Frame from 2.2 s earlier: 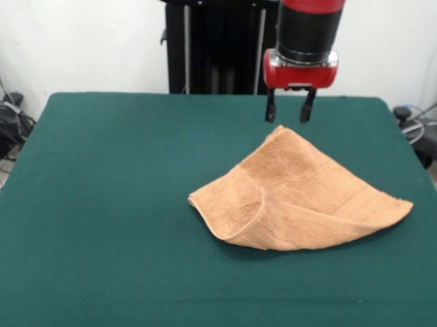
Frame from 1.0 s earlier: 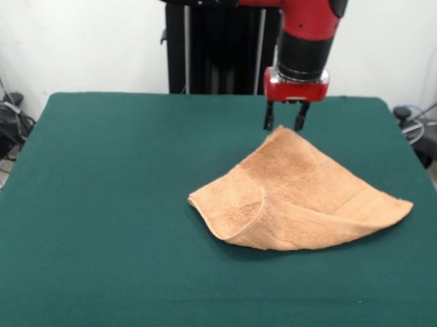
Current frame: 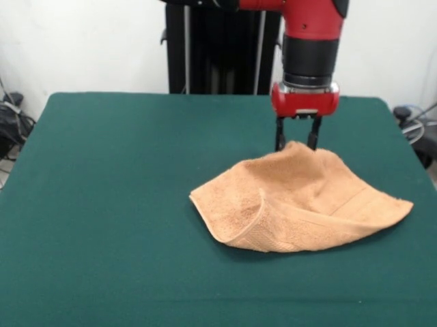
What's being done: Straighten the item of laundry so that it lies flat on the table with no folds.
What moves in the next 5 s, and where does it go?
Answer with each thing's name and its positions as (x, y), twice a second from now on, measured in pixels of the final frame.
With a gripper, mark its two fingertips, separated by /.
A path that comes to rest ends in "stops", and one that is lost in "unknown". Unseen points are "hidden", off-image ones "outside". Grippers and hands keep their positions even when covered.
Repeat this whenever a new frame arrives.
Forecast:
gripper: (309, 149)/(286, 150) (316, 157)/(293, 158) (308, 156)/(284, 157) (302, 130)/(277, 130) (298, 102)/(271, 100) (305, 121)/(279, 121) (310, 138)/(285, 139) (301, 148)/(277, 148) (296, 156)/(272, 156) (296, 161)/(273, 161) (295, 173)/(273, 173)

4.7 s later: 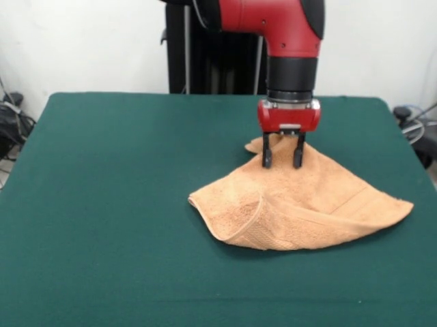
gripper: (295, 165)/(273, 166) (295, 175)/(273, 175) (294, 175)/(272, 176) (293, 176)/(270, 178) (292, 179)/(270, 180) (291, 180)/(269, 181) (291, 181)/(269, 182) stops

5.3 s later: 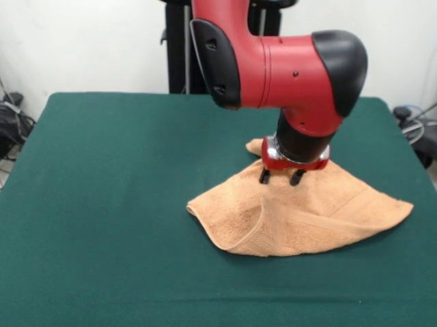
orange towel: (291, 204) (291, 204) (291, 205) (294, 223) (301, 249) (305, 262) (306, 262) (305, 260) stops
gripper: (291, 185)/(269, 185) (291, 185)/(269, 185) (291, 186)/(269, 186) (292, 200)/(269, 200) (295, 223)/(270, 223) (301, 236)/(276, 237) (306, 232)/(281, 233) (308, 214)/(284, 214) (299, 192)/(274, 192) (274, 181)/(246, 179) (278, 172)/(250, 172)

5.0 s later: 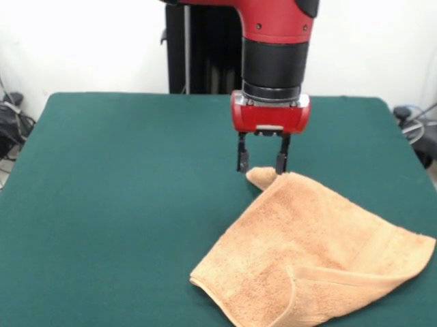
gripper: (278, 172)/(250, 172) (305, 181)/(277, 184) (321, 179)/(294, 184) (332, 178)/(304, 184) (327, 176)/(299, 182) (314, 169)/(286, 175) (303, 169)/(275, 175) (304, 170)/(277, 176) (308, 172)/(283, 179) (304, 174)/(280, 180) (293, 176)/(269, 181)

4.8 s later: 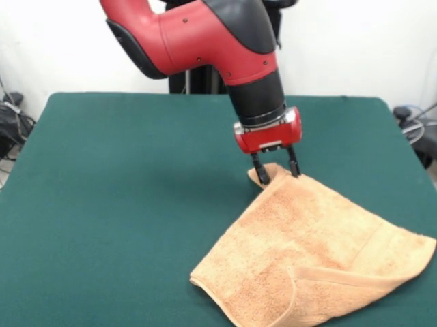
orange towel: (305, 256) (304, 255) (304, 255) (305, 256) (306, 257) (305, 255) (294, 234) (279, 209) (273, 200) (270, 195) (267, 185)
gripper: (296, 175)/(272, 181) (287, 176)/(264, 182) (287, 175)/(264, 181) (285, 177)/(277, 180) (289, 180)/(289, 180) (289, 178)/(289, 178) (283, 154)/(283, 154) (271, 128)/(271, 128) (266, 123)/(266, 123) (265, 120)/(264, 121) (262, 111)/(262, 111)

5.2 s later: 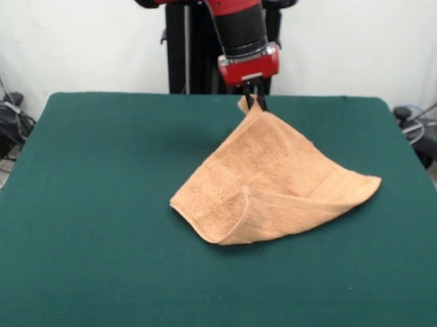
orange towel: (266, 181) (264, 163) (257, 159) (258, 164) stops
gripper: (262, 110)/(262, 110) (265, 96)/(265, 96) (258, 91)/(258, 91) (263, 89)/(242, 93) (257, 88)/(237, 91) (262, 96)/(242, 100) (260, 115)/(238, 118) (257, 133)/(234, 135) (256, 152)/(234, 155) (260, 162)/(239, 166) (260, 161)/(239, 166)

